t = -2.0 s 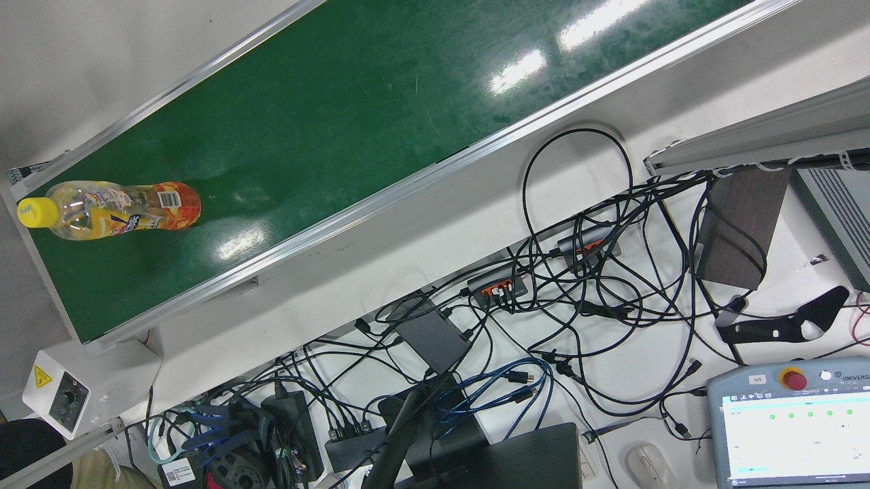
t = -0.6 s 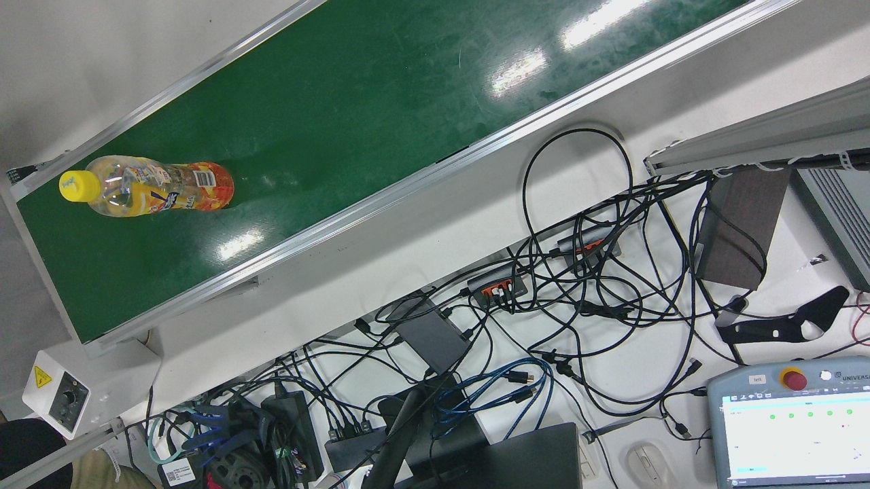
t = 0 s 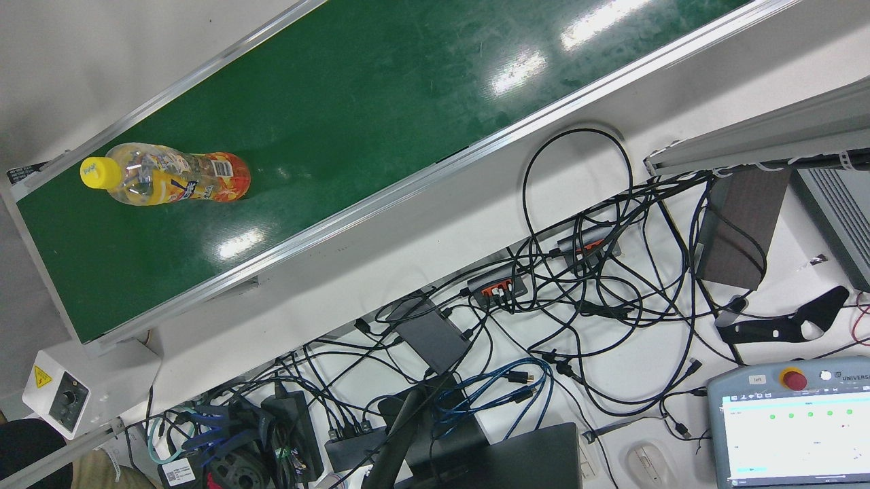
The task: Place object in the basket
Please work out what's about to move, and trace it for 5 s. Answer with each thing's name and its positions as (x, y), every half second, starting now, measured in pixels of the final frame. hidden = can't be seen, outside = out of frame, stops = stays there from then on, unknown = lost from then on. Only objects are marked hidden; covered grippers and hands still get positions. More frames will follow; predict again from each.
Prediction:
plastic tea bottle with yellow cap: (166, 175) (181, 166) (196, 156) (211, 147) (227, 137) (243, 127) (259, 117) (276, 107) (293, 97) (311, 87) (329, 77)

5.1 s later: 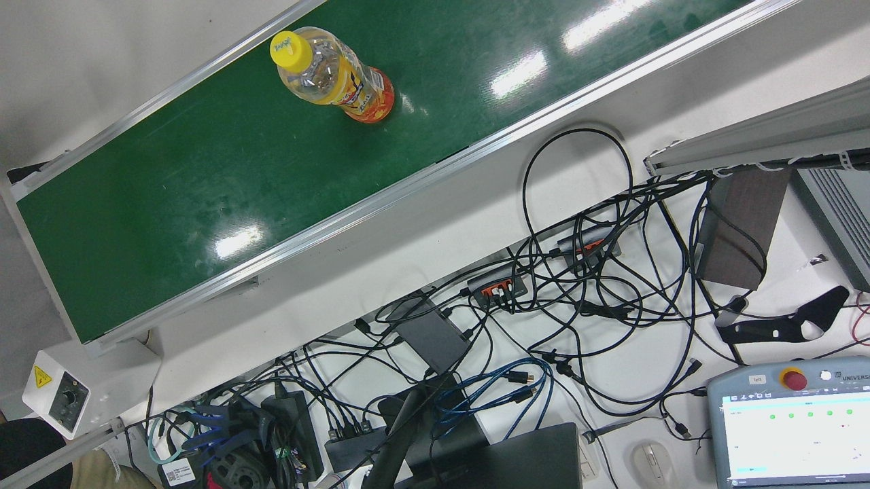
plastic tea bottle with yellow cap: (333, 75) (353, 64) (372, 53) (391, 43) (412, 32) (433, 21) (453, 13) (473, 8) (493, 2) (513, 0) (535, 0)

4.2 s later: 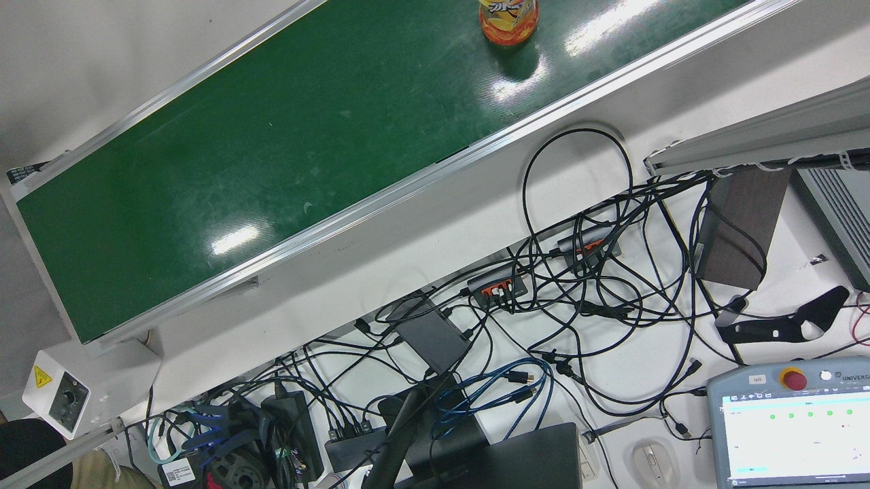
plastic tea bottle with yellow cap: (502, 0) (523, 0) (544, 0) (565, 0) (588, 0) hidden hidden hidden hidden hidden hidden

